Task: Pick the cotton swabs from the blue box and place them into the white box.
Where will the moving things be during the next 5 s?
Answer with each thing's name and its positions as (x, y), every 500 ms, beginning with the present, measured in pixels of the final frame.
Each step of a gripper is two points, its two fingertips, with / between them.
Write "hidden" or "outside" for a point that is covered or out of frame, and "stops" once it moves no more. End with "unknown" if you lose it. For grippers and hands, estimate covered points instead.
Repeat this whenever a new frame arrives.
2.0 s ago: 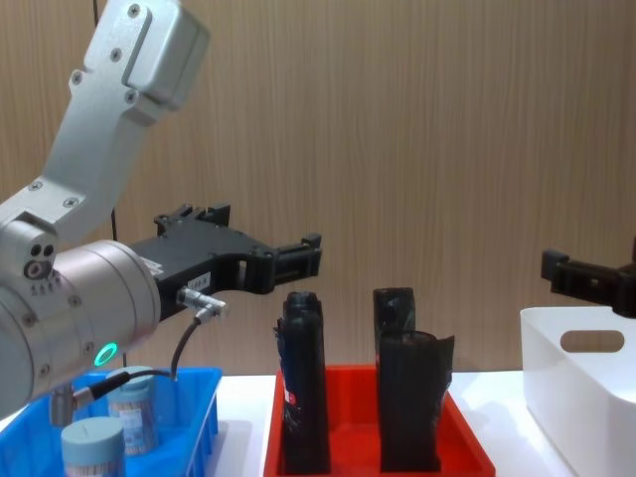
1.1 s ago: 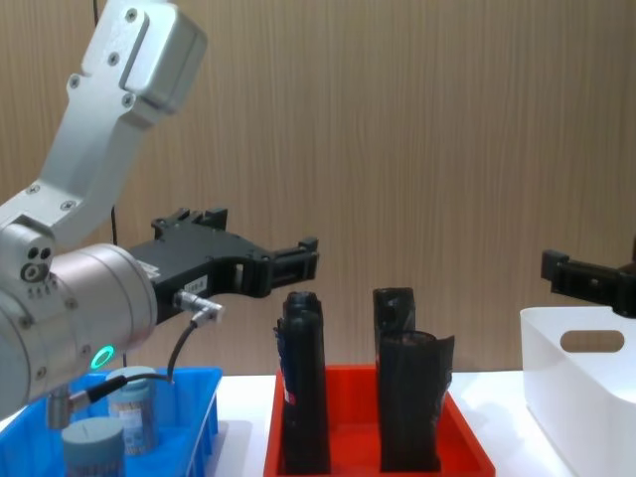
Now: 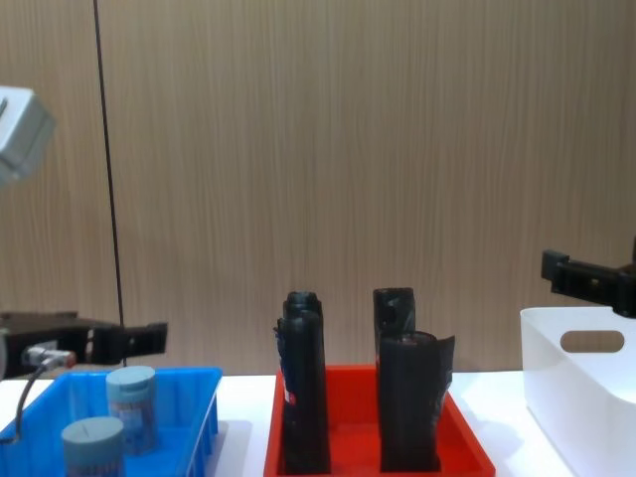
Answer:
cotton swab jar with light blue lid: (94, 463) (94, 463) (94, 463) (94, 463) (94, 463) (102, 455) (103, 419) (108, 356) (130, 308) (169, 296) (216, 304)
left gripper: (70, 321)/(158, 335) (48, 383)/(116, 391) (74, 413)/(117, 424) (84, 425)/(125, 437) (95, 427)/(131, 440) (103, 420)/(130, 430) (103, 382)/(130, 393) (105, 316)/(134, 329) (121, 265)/(153, 283) (152, 248)/(185, 270) (191, 252)/(220, 277)

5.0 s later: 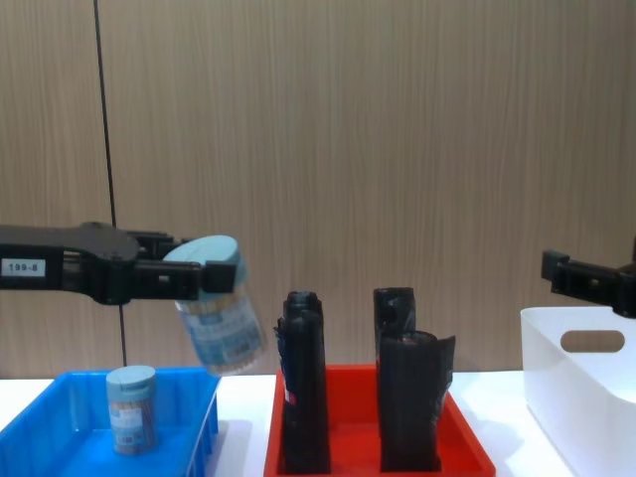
cotton swab jar with light blue lid: (216, 304) (247, 315) (251, 315) (252, 314) (252, 314) (252, 314) (252, 314) (252, 314) (252, 314) (252, 315) (244, 317)
left gripper: (191, 252)/(220, 277) (223, 258)/(243, 287) stops
right gripper: (553, 264)/(634, 249) (553, 264)/(634, 249) (552, 265)/(634, 250) (525, 280)/(610, 258) (460, 302)/(537, 272) (395, 324)/(463, 285) (340, 340)/(401, 296) (299, 348)/(354, 302) (258, 357)/(307, 308) (226, 364)/(281, 310) (212, 361)/(266, 312)

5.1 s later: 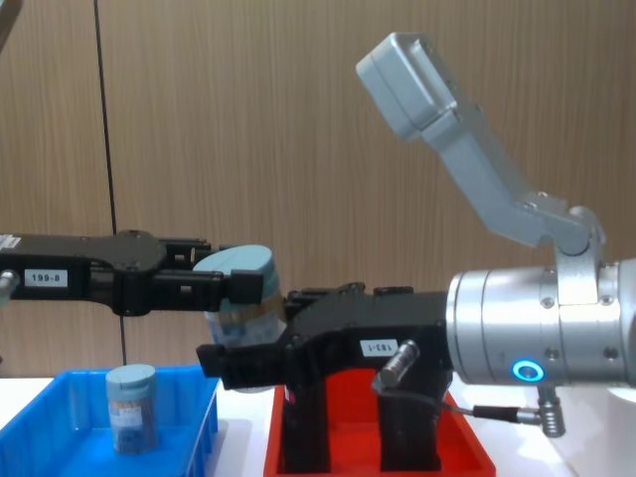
cotton swab jar with light blue lid: (242, 317) (240, 316) (249, 307) (360, 252) (470, 197) (553, 178) (598, 213) (633, 258) (633, 340) (633, 422) (633, 422)
right gripper: (211, 360)/(263, 313) (216, 349)/(247, 320) (227, 340)/(254, 314) (336, 281)/(366, 259) (444, 222)/(478, 204) (530, 200)/(561, 184) (579, 234)/(603, 218) (618, 265)/(634, 249) (617, 286)/(634, 269) (615, 307)/(634, 289) (615, 300)/(634, 283)

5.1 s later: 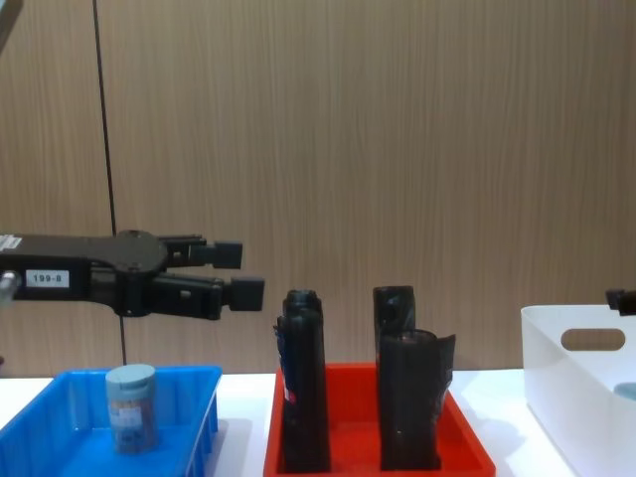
left gripper: (229, 255)/(247, 294) (241, 260)/(276, 299) (253, 261)/(305, 302) (253, 254)/(316, 293) (252, 246)/(327, 283) (243, 235)/(323, 270) (233, 224)/(318, 256) (224, 213)/(314, 242) stops
right gripper: (615, 299)/(634, 282) (595, 300)/(634, 281) (572, 298)/(634, 275) (562, 282)/(634, 263) (553, 265)/(634, 250) (553, 265)/(634, 250) (553, 265)/(634, 250) (553, 264)/(634, 249) (547, 269)/(632, 253) (525, 290)/(609, 271) (495, 323)/(572, 300)

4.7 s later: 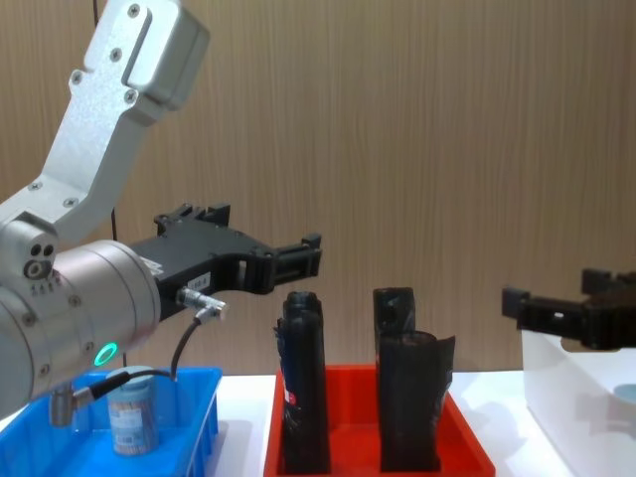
black garbage bag roll: (411, 401) (411, 401) (411, 401) (411, 401) (411, 401) (411, 401) (411, 398) (416, 382) (467, 291) (530, 220) (570, 228)
right gripper: (514, 302)/(595, 281) (482, 338)/(557, 312) (450, 373)/(518, 343) (421, 385)/(485, 352) (394, 391)/(452, 357) (378, 388)/(421, 364) (381, 380)/(416, 357) (385, 343)/(422, 324) (440, 249)/(479, 232) (506, 176)/(546, 163) (551, 170)/(588, 159)

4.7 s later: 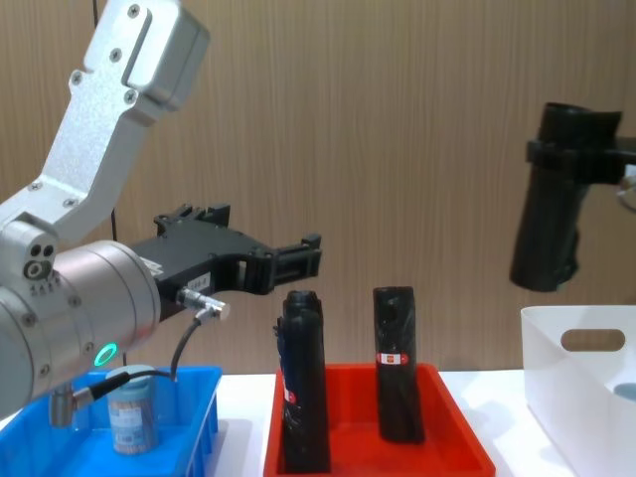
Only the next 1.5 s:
black garbage bag roll: (558, 196) (579, 249) (600, 302) (621, 356)
right gripper: (536, 152)/(575, 141) (560, 182)/(596, 170) (585, 212)/(616, 199) (610, 242)/(634, 229)

